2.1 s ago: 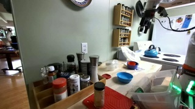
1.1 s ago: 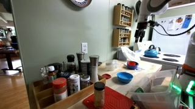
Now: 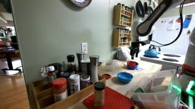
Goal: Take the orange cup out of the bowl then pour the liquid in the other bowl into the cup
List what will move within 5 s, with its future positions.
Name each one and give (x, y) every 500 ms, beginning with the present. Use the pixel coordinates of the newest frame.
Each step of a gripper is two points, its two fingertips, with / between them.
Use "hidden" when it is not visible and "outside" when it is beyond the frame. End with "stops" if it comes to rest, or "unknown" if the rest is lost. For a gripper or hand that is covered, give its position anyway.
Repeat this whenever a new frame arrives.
orange cup: (132, 65) (132, 65) (132, 65) (132, 65) (131, 64) (128, 62) (124, 62) (122, 66) (119, 69) (116, 70) (116, 71)
gripper: (136, 57)/(133, 59) (134, 61)/(132, 62) (134, 61)/(131, 63) (134, 62)/(132, 64) (133, 63)/(133, 63) (130, 59)/(130, 59) (125, 60)/(125, 60) (123, 64)/(123, 64) (121, 67)/(120, 67) (118, 67)/(118, 67) (121, 64)/(118, 65)

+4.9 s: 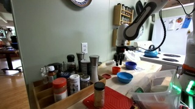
light blue bowl: (125, 77) (125, 77) (125, 77) (125, 77) (125, 77) (125, 77) (126, 77) (126, 75) (128, 73) (129, 71) (129, 68)
gripper: (120, 65)/(117, 66) (127, 65)/(125, 65) (131, 68)/(130, 69) (129, 71)/(127, 72) (128, 71)/(126, 72) (127, 73)/(127, 74) (127, 74)/(127, 74) (128, 72)/(127, 72) (130, 70)/(130, 70) (131, 69)/(131, 69) (131, 66)/(131, 66)

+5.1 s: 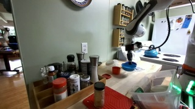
light blue bowl: (129, 67) (127, 65) (126, 64) (125, 64) (125, 64) (124, 64) stops
gripper: (130, 65)/(130, 65) (129, 63)/(129, 63) (129, 62)/(129, 62) (128, 61)/(128, 61) (128, 61)/(128, 61) (128, 61)/(128, 61) (128, 61)/(127, 61) stops

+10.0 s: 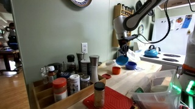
light blue bowl: (122, 60) (122, 60) (122, 60) (124, 61) (125, 62) (128, 63) (130, 66) (132, 70) (131, 72) stops
gripper: (126, 57)/(125, 57) (126, 57)/(125, 57) (126, 57)/(126, 57) (126, 57)/(126, 57) (127, 58)/(127, 58) (129, 60)/(129, 60) (132, 63)/(132, 63) (133, 67)/(133, 67) (132, 69)/(132, 69) (131, 66)/(131, 67) (129, 58)/(129, 57)

